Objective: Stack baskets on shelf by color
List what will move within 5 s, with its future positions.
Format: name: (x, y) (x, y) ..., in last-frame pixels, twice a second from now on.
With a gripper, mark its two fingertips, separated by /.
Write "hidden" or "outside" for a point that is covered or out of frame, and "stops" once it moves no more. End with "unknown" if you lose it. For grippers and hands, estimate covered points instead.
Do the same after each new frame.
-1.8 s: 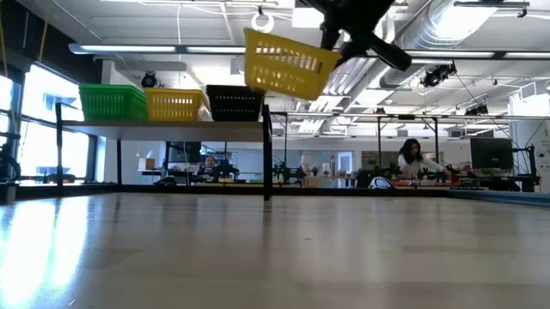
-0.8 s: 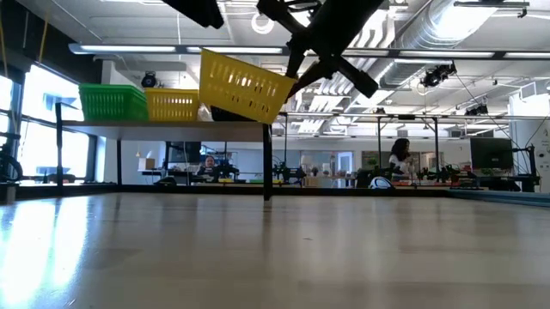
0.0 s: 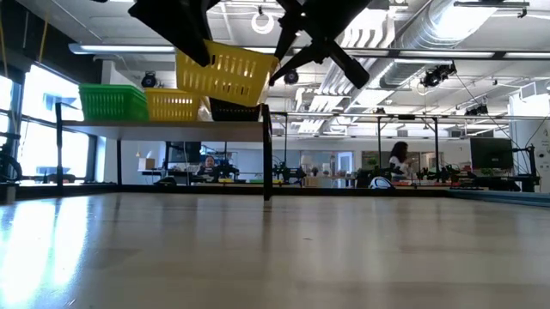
yellow plastic basket: (225, 74) (220, 74) (216, 46) (207, 23) (194, 21) (186, 48) (180, 72) (178, 85) (176, 96) (175, 103) (175, 103)
robot's left gripper: (215, 64)/(209, 65) (207, 65)/(207, 65) (190, 37)/(190, 37) outside (182, 8)/(182, 8) (176, 37)/(176, 37) (171, 61)/(171, 61) (169, 76)/(169, 76) (169, 85)/(168, 84) (162, 89)/(159, 88) (171, 53)/(169, 50)
robot's right gripper: (265, 78)/(265, 78) (257, 71)/(261, 74) (255, 33)/(271, 53) outside/(286, 7) outside outside/(297, 9) (289, 3)/(298, 17) stops

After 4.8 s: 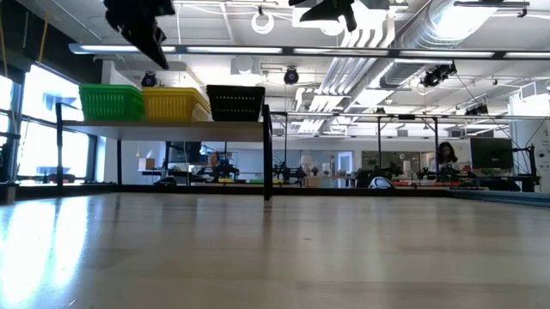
robot's left gripper: (165, 73)/(163, 71) (170, 26)/(168, 21) (175, 23)/(173, 18) (175, 21)/(172, 16) (173, 24)/(171, 19) (173, 25)/(171, 21) (173, 26)/(171, 21) (174, 28)/(172, 24) (173, 20)/(171, 15) (172, 13)/(168, 5) (153, 18)/(148, 9)
robot's right gripper: (290, 4)/(298, 18) outside/(296, 13) outside/(281, 7) (243, 40)/(254, 55) (261, 78)/(276, 87) (273, 92)/(288, 99) (266, 89)/(280, 98) (261, 86)/(275, 96) (281, 49)/(293, 59) outside/(297, 0) outside

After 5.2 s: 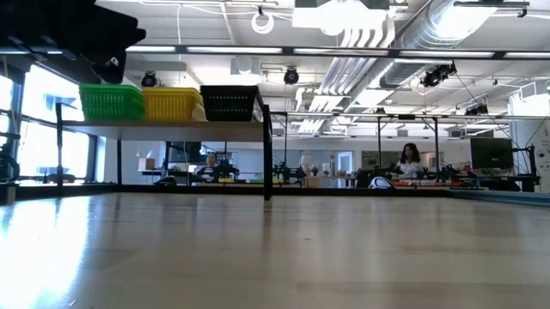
robot's left gripper: (146, 30)/(140, 22) (146, 52)/(141, 45) (151, 62)/(147, 56) stops
robot's right gripper: outside outside outside (417, 45)/(413, 61) (428, 73)/(422, 88) stops

